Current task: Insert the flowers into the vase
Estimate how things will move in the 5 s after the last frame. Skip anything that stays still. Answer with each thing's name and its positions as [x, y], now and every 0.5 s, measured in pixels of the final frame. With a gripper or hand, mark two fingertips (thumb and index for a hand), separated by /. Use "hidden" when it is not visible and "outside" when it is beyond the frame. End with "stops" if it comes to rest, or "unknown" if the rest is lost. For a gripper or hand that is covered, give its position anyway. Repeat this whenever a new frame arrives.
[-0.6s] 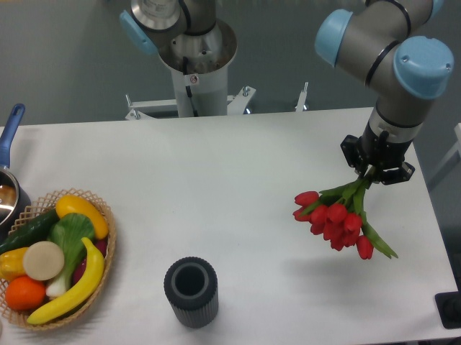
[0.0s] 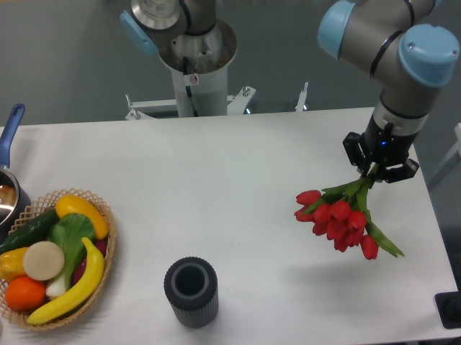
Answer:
red tulip bouquet: [344, 214] [303, 241] [263, 267] [211, 273] [174, 277] [161, 280] [153, 285] [156, 283] [158, 281] [169, 278] [177, 270]
gripper: [372, 183]/[363, 178] [343, 203]/[335, 199] [286, 255]/[274, 250] [227, 270]/[216, 262] [185, 286]/[174, 274] [173, 295]/[162, 280] [165, 302]/[154, 287] [168, 301]/[157, 285] [175, 293]/[161, 274] [183, 291]/[166, 268] [199, 293]/[173, 259]

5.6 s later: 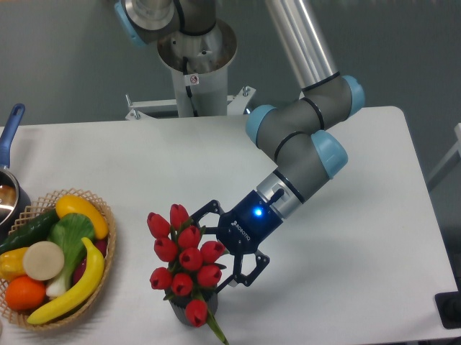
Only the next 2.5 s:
red tulip bouquet: [189, 265] [193, 267] [198, 269] [194, 274] [189, 277] [187, 276]
human hand: outside outside outside outside [169, 331]/[222, 313] [172, 319]/[219, 301]
gripper: [216, 289]/[183, 251] [221, 290]/[187, 254] [235, 290]/[198, 256] [241, 284]/[203, 254] [250, 277]/[210, 248] [313, 260]/[271, 242]

